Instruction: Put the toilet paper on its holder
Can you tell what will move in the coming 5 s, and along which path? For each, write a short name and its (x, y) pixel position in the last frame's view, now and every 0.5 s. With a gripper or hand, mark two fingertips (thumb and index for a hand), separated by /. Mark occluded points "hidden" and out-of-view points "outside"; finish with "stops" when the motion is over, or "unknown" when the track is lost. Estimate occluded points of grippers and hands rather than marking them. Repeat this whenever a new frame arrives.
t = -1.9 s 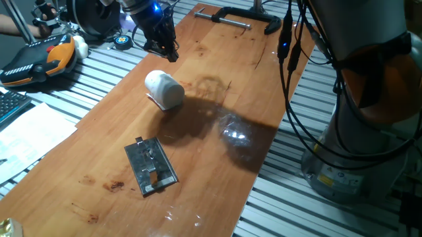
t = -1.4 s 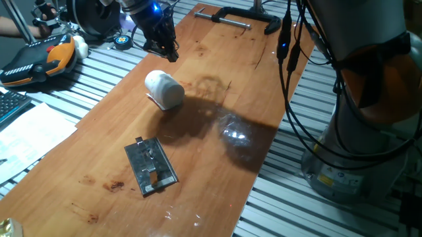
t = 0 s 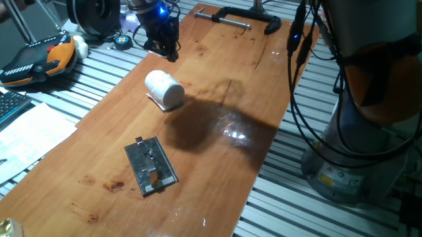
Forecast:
human hand on the left: (28, 3)/(32, 0) (27, 9)/(31, 2) (28, 14)/(32, 4) (29, 17)/(34, 6) (30, 18)/(35, 6) (30, 18)/(36, 7) (29, 17)/(34, 6) (28, 16)/(32, 5) (27, 16)/(31, 6) (22, 11)/(27, 3) (16, 5)/(21, 1)
gripper: (174, 62)/(174, 61) (168, 66)/(171, 63) (153, 77)/(164, 66) (147, 87)/(165, 70) (150, 90)/(167, 74) (154, 92)/(171, 77) (156, 95)/(172, 81) (153, 89)/(164, 80) (148, 92)/(161, 84) (147, 89)/(161, 81) (147, 85)/(161, 77)

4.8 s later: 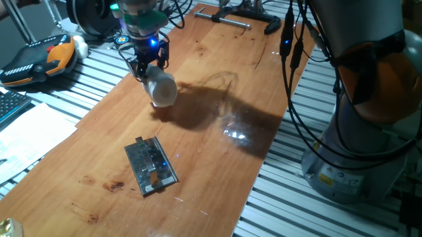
white toilet paper roll: (160, 86) (160, 86) (160, 86) (159, 86) (158, 87) (150, 96) (143, 105) (143, 106) (141, 109) (139, 115) (136, 121)
gripper: (147, 85)/(161, 77) (148, 85)/(161, 77) (147, 84)/(161, 77) (147, 84)/(161, 77) (146, 84)/(162, 78) (138, 91)/(154, 85) (130, 102)/(148, 96) (131, 104)/(147, 96) (127, 108)/(144, 98) (124, 113)/(141, 104) (122, 119)/(139, 110)

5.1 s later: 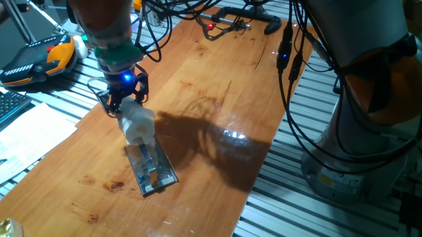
white toilet paper roll: (136, 122) (135, 122) (133, 122) (132, 122) (131, 121) (127, 118) (120, 119) (113, 120) (104, 122) (117, 119) (147, 113)
human hand on the left: (22, 8)/(26, 2) (23, 8)/(27, 2) (23, 9)/(27, 2) (24, 9)/(28, 2) (23, 9)/(27, 2) (22, 8)/(26, 2) (22, 8)/(26, 2) (22, 8)/(26, 2) (36, 67)/(43, 63) (69, 125)/(78, 119) (41, 119)/(47, 111)
gripper: (122, 119)/(139, 110) (123, 123)/(141, 114) (122, 122)/(142, 112) (122, 123)/(142, 112) (120, 123)/(141, 112) (116, 118)/(142, 106) (114, 118)/(140, 107) (112, 119)/(140, 109) (113, 115)/(140, 106) (113, 110)/(140, 101) (114, 109)/(141, 101)

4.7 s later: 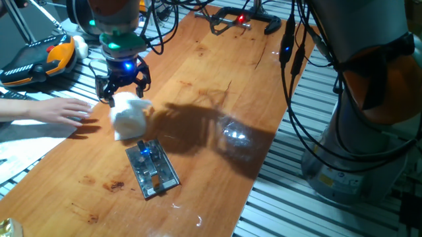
white toilet paper roll: (128, 116) (160, 111) (165, 111) (170, 110) (170, 110) (170, 110) (171, 111) (171, 111) (170, 113) stops
human hand on the left: (82, 124)/(90, 116) (13, 116)/(18, 107) (19, 56)/(24, 49) (25, 8)/(30, 2) (30, 10)/(36, 2) (35, 12)/(41, 4) (36, 13)/(43, 5) (38, 14)/(44, 6) (36, 13)/(43, 5) stops
gripper: (113, 108)/(141, 99) (117, 113)/(144, 103) (128, 117)/(154, 107) (129, 109)/(155, 96) (143, 106)/(168, 93) (152, 112)/(178, 100) (155, 113)/(181, 102) (156, 116)/(180, 105) (159, 116)/(177, 108) (157, 113)/(173, 105) (158, 112)/(171, 105)

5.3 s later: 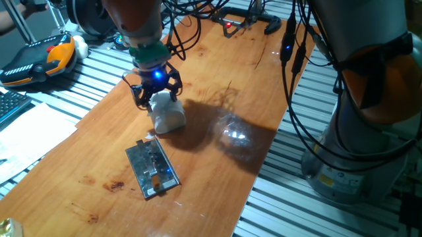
white toilet paper roll: (167, 112) (168, 113) (169, 113) (170, 114) (169, 113) (165, 111) (156, 110) (146, 113) (141, 118) (140, 124) (140, 126)
human hand on the left: (34, 12)/(41, 4) (36, 14)/(42, 5) (37, 15)/(44, 7) (37, 15)/(44, 7) (36, 14)/(43, 6) (34, 12)/(40, 4) (28, 9)/(34, 2) (24, 8)/(28, 2) (23, 9)/(28, 3) stops
gripper: (153, 113)/(173, 104) (151, 115)/(177, 104) (153, 116)/(178, 106) (156, 118)/(178, 107) (159, 117)/(177, 108) (157, 114)/(173, 106) (148, 109)/(165, 101) (135, 112)/(153, 105) (128, 118)/(147, 112) (128, 124)/(147, 118) (127, 126)/(147, 119)

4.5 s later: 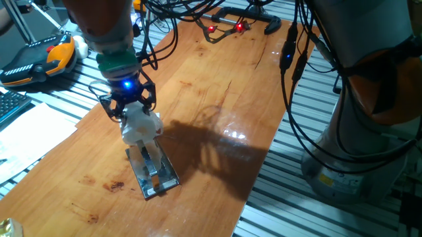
white toilet paper roll: (140, 124) (140, 126) (140, 127) (140, 128) (140, 130) stops
metal toilet paper holder: (152, 169) (153, 170) (154, 172) (154, 173) (155, 174) stops
human hand on the left: (24, 11)/(29, 4) (25, 12)/(29, 4) (25, 12)/(30, 5) (25, 13)/(30, 5) (26, 14)/(30, 6) (26, 14)/(30, 6) (22, 17)/(26, 8) (19, 19)/(24, 10) (18, 21)/(24, 11) (20, 21)/(26, 10) (22, 20)/(28, 10)
gripper: (128, 124)/(147, 118) (127, 126)/(147, 119) (128, 129)/(147, 122) (127, 129)/(146, 122) (127, 130)/(147, 124) (129, 133)/(148, 126) stops

